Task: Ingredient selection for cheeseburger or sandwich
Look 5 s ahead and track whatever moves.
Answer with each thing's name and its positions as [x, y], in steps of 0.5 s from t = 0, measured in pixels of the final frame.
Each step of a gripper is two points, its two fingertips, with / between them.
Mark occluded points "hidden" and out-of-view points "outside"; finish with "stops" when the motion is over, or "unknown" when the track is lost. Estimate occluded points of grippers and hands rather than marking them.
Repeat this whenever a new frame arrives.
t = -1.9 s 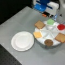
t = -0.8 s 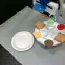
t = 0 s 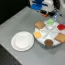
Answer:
gripper: [38, 12]/[46, 14] [37, 11]/[44, 13] [35, 12]/[42, 12] [34, 14]/[40, 13] [34, 16]/[39, 15] [35, 19]/[40, 17] [35, 21]/[39, 19] [35, 22]/[39, 20] [35, 23]/[40, 21] [36, 24]/[40, 21] [37, 25]/[40, 22]

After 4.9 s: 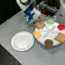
bread slice: [40, 25] [40, 25] [40, 25] [40, 25] [40, 25] [40, 25] [40, 24] [39, 24] [38, 23] [35, 21] [33, 23]
gripper: [37, 24]/[40, 22] [37, 25]/[40, 22] [37, 25]/[40, 21] [37, 25]/[40, 22] [37, 25]/[40, 22] [37, 25]/[40, 22] [38, 24]/[39, 23] [38, 24]/[39, 23] [37, 22]/[37, 21] [34, 20]/[34, 20] [31, 22]/[32, 22]

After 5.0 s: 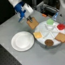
bread slice: [33, 23] [28, 26] [27, 30] [25, 32] [23, 34] [22, 36] [22, 37] [23, 38] [23, 39] [23, 41] [24, 43]
gripper: [31, 22]/[32, 22] [25, 24]/[26, 24] [26, 30]/[26, 30] [24, 31]/[24, 31] [21, 32]/[22, 32] [21, 35]/[21, 35] [21, 37]/[21, 37] [22, 37]/[22, 37] [22, 38]/[22, 38] [21, 39]/[21, 39] [20, 39]/[22, 39]

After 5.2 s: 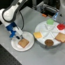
gripper: [20, 39]/[23, 39] [18, 36]/[21, 37] [18, 35]/[22, 36] [22, 31]/[26, 32] [27, 29]/[32, 31] [29, 28]/[35, 31] [36, 23]/[43, 26] [45, 24]/[54, 28] [44, 27]/[52, 31] [43, 28]/[51, 32] [45, 28]/[53, 32]

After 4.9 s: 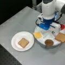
bread slice: [61, 37] [61, 37] [61, 37] [61, 37] [61, 37] [61, 37] [62, 36] [62, 35] [63, 33] [62, 30] [62, 29]
yellow cheese slice: [38, 35] [38, 35] [38, 35] [38, 35] [38, 35] [38, 35] [39, 36] [40, 37] [41, 39] [44, 41] [46, 41]
brown burger patty: [49, 43] [49, 43] [49, 43] [49, 43] [49, 43] [49, 43] [51, 43] [53, 43] [55, 42] [59, 40] [61, 39]
gripper: [45, 28]/[53, 32] [45, 28]/[52, 32] [46, 29]/[54, 33] [46, 29]/[54, 33] [46, 29]/[54, 33] [46, 30]/[54, 33] [45, 30]/[54, 32] [45, 31]/[54, 32] [45, 31]/[54, 32] [44, 32]/[53, 31] [44, 32]/[53, 31]

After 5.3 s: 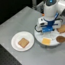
bread slice: [62, 29] [62, 28] [62, 28] stops
yellow cheese slice: [46, 41] [47, 42] [48, 42] stops
brown burger patty: [61, 39] [61, 39] [62, 38] stops
gripper: [44, 32]/[53, 31] [44, 32]/[53, 30] [44, 32]/[52, 30] [44, 32]/[53, 30] [45, 31]/[53, 29] [45, 29]/[54, 27] [45, 26]/[54, 25] [40, 22]/[49, 21] [37, 19]/[45, 19] [36, 19]/[44, 18] [35, 19]/[42, 18]

